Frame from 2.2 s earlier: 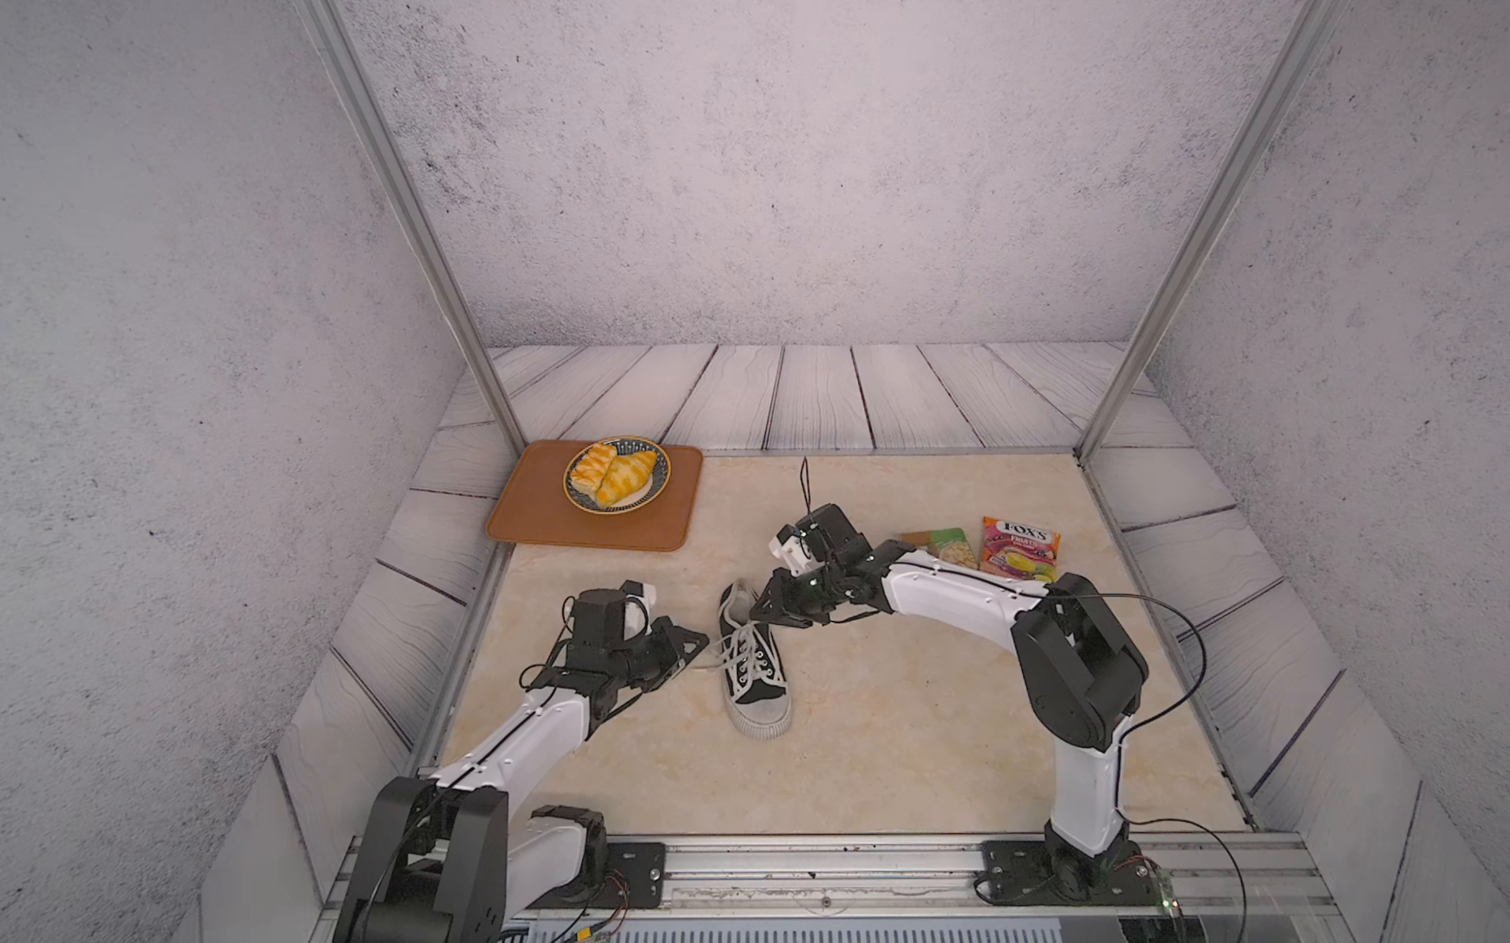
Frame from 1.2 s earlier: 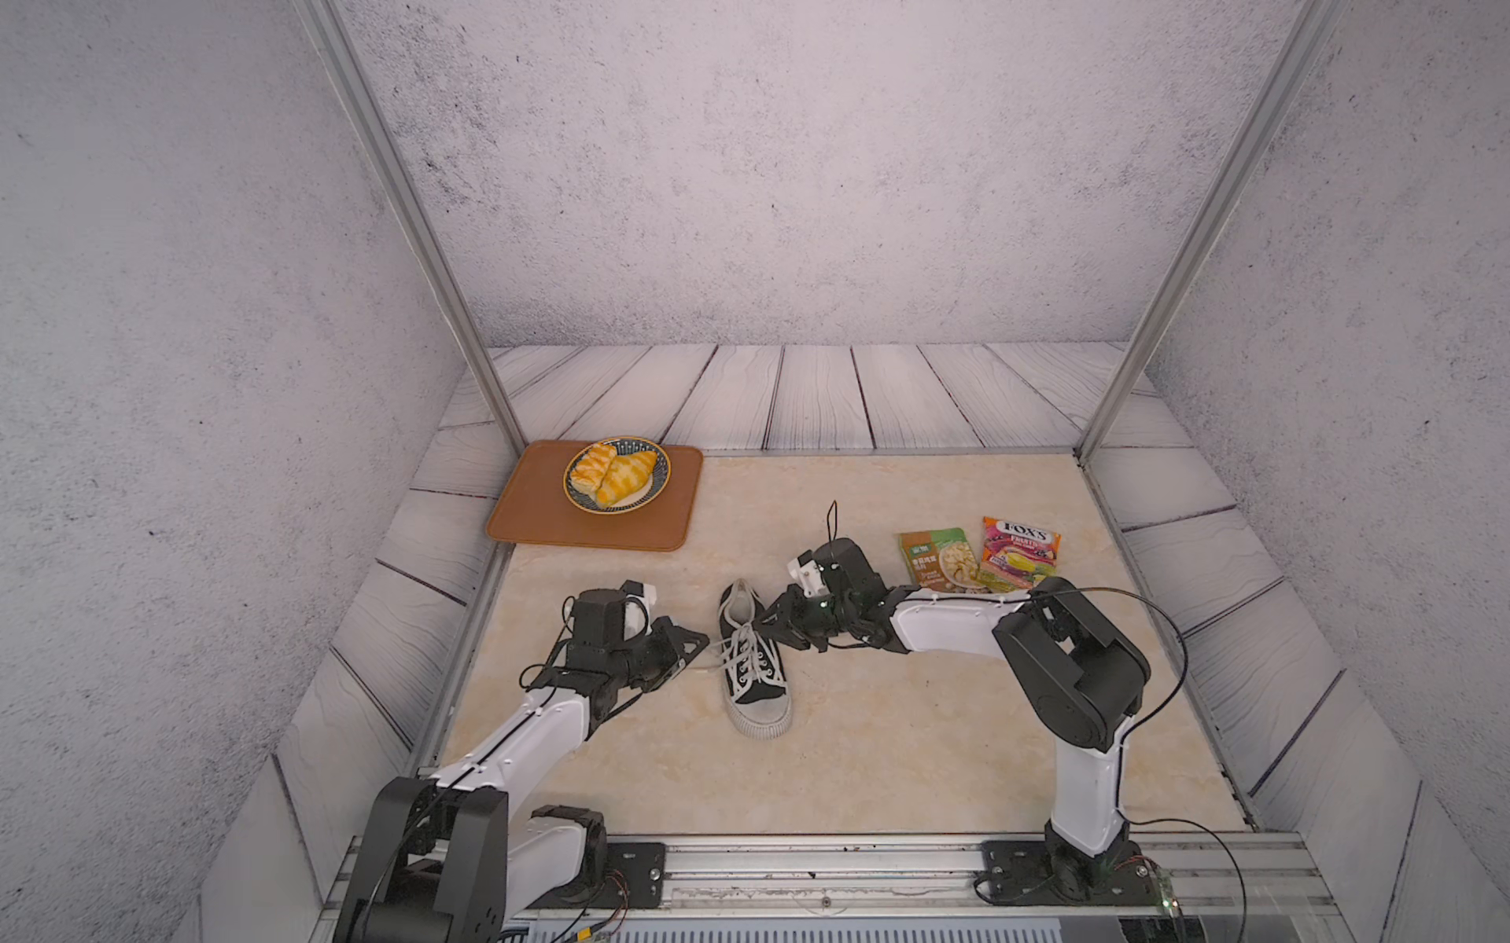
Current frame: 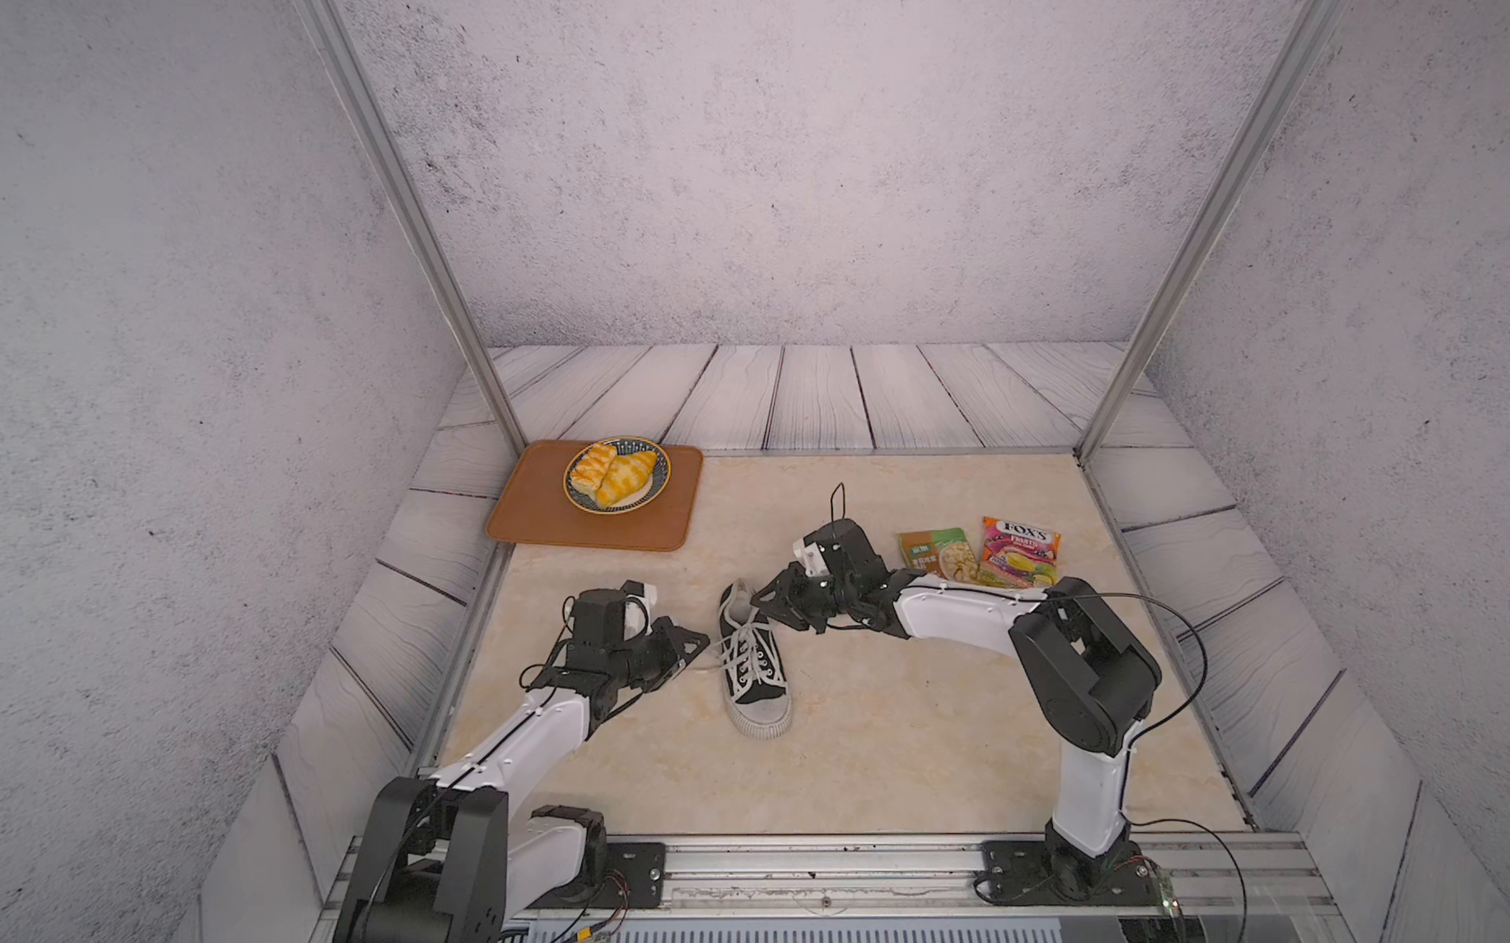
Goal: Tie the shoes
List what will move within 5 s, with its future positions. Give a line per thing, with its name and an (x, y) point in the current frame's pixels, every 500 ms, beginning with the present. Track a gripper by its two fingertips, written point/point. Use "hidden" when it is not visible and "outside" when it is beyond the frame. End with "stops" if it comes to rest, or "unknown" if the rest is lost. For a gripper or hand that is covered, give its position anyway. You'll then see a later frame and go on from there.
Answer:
robot's right gripper: (750, 602)/(760, 610) (745, 616)/(756, 624) (747, 615)/(754, 619) (753, 619)/(753, 620) (762, 618)/(763, 619) (770, 615)/(771, 616) (780, 615)/(781, 615) (795, 613)/(796, 613) (805, 607)/(807, 609) (764, 585)/(774, 589) (761, 622)/(773, 624)

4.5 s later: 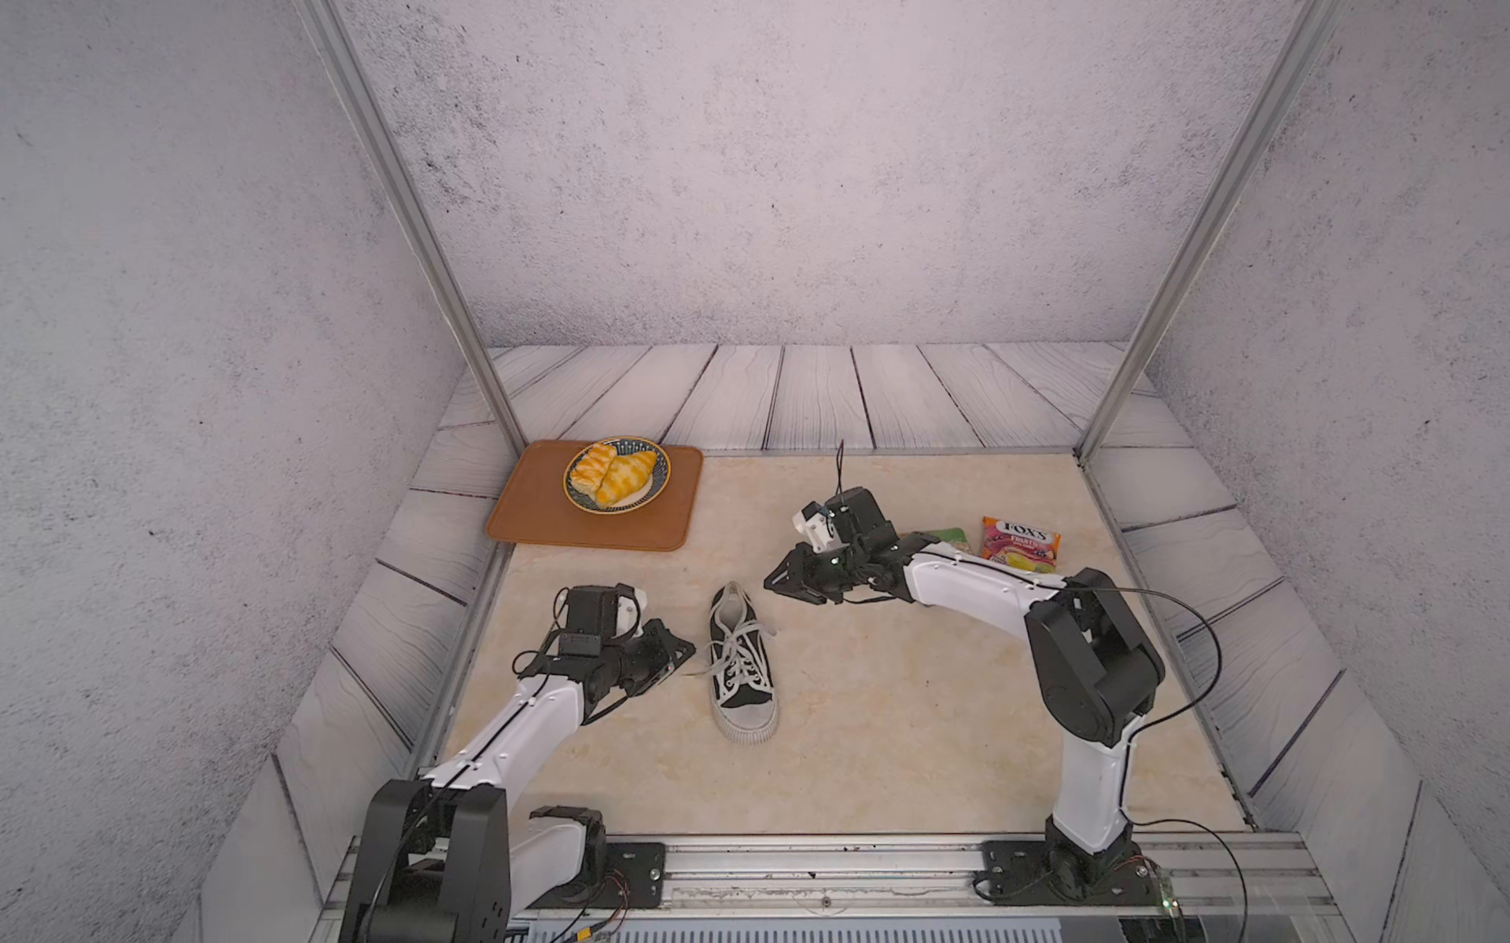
robot's left gripper: (692, 650)/(693, 649) (693, 649)/(694, 648) (693, 647)/(694, 646) (694, 646)/(695, 645) (694, 646)/(695, 645) (694, 645)/(695, 644) (694, 645)/(695, 644) (690, 648)/(691, 647) (688, 651)/(691, 649) (670, 621)/(693, 602) (620, 589)/(661, 568)
robot's right gripper: (764, 585)/(774, 589) (761, 622)/(773, 624) (747, 630)/(759, 629) (756, 633)/(761, 632) (758, 625)/(764, 624) (763, 620)/(766, 620) (773, 616)/(774, 616) (795, 616)/(796, 616) (812, 613)/(814, 613) (840, 579)/(859, 577) (952, 547)/(1020, 556)

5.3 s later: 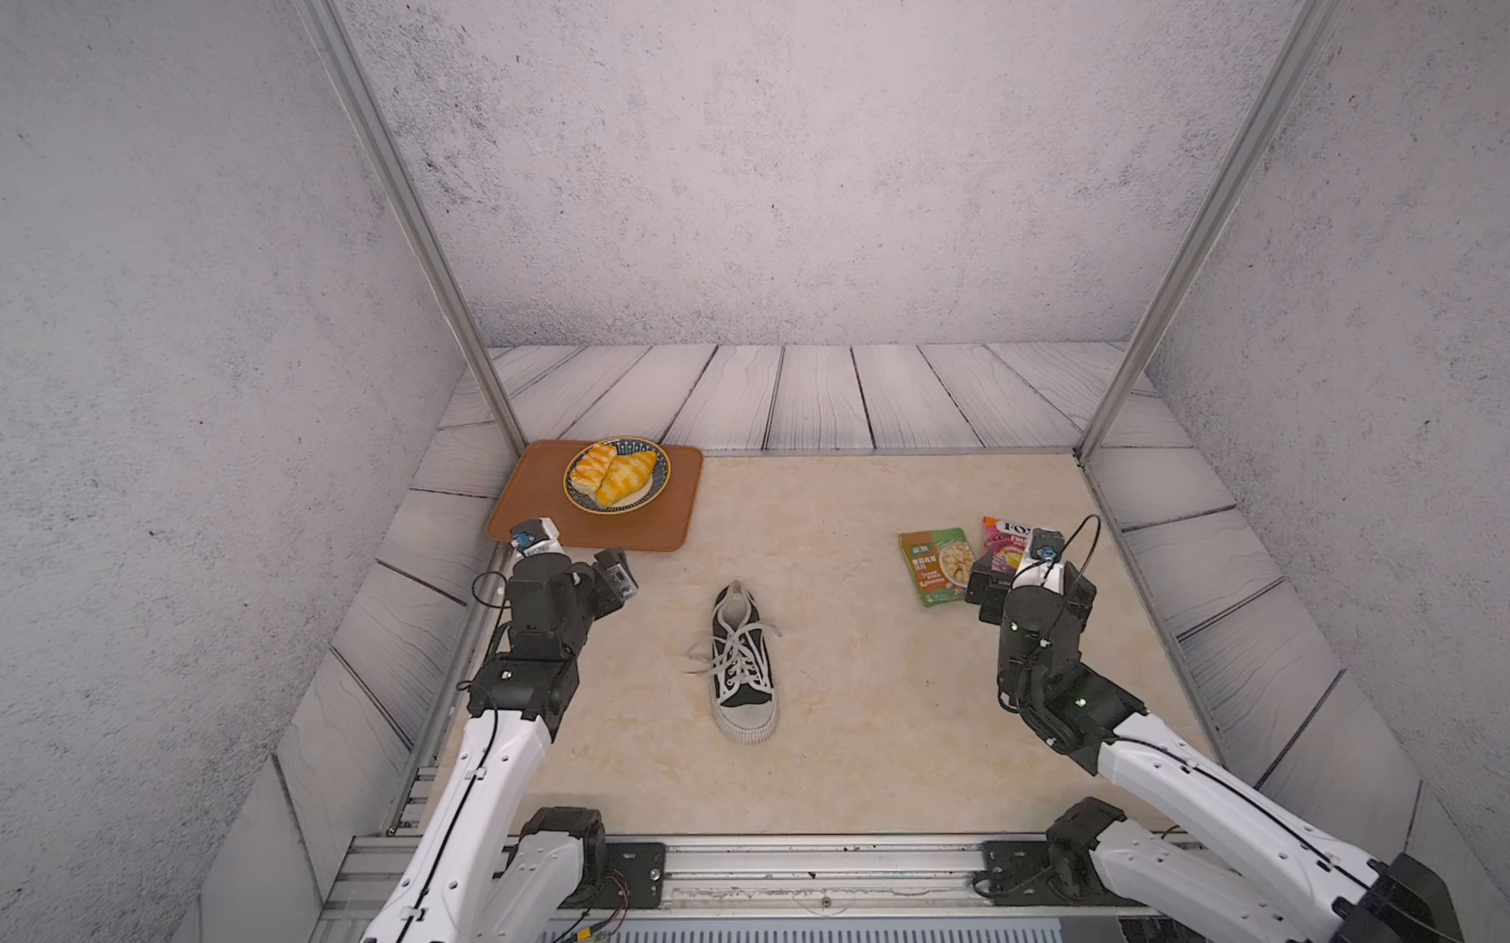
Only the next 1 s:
robot's left gripper: (569, 578)/(619, 552) (544, 594)/(601, 572) (571, 589)/(628, 581)
robot's right gripper: (994, 551)/(1068, 566) (1009, 580)/(1075, 593) (1012, 567)/(1074, 579)

